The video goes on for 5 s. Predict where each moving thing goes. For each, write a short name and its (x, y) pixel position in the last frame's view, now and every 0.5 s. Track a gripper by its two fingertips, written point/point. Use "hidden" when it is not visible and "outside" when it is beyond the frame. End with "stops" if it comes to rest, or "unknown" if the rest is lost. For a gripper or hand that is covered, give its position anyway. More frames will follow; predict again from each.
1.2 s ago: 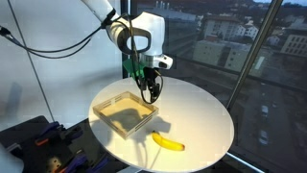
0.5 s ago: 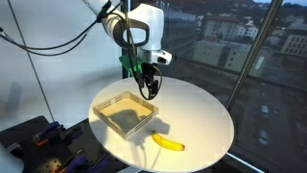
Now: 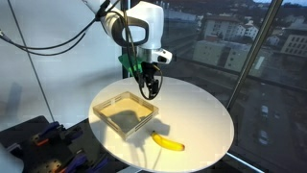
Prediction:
gripper: (150, 99)/(142, 89) (150, 99)/(142, 89) (150, 98)/(141, 88) (149, 93)/(140, 83) (148, 87)/(139, 78) (143, 84)/(134, 75) (137, 81)/(127, 72) (133, 79)/(123, 70) (129, 75)/(119, 67) (128, 72)/(117, 63) (129, 71)/(117, 63)

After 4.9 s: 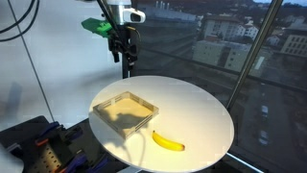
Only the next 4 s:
gripper: (129, 71)/(117, 63) (129, 69)/(117, 62) (125, 66)/(112, 59) (116, 64)/(102, 58) (110, 62)/(96, 55) (109, 60)/(94, 53) stops

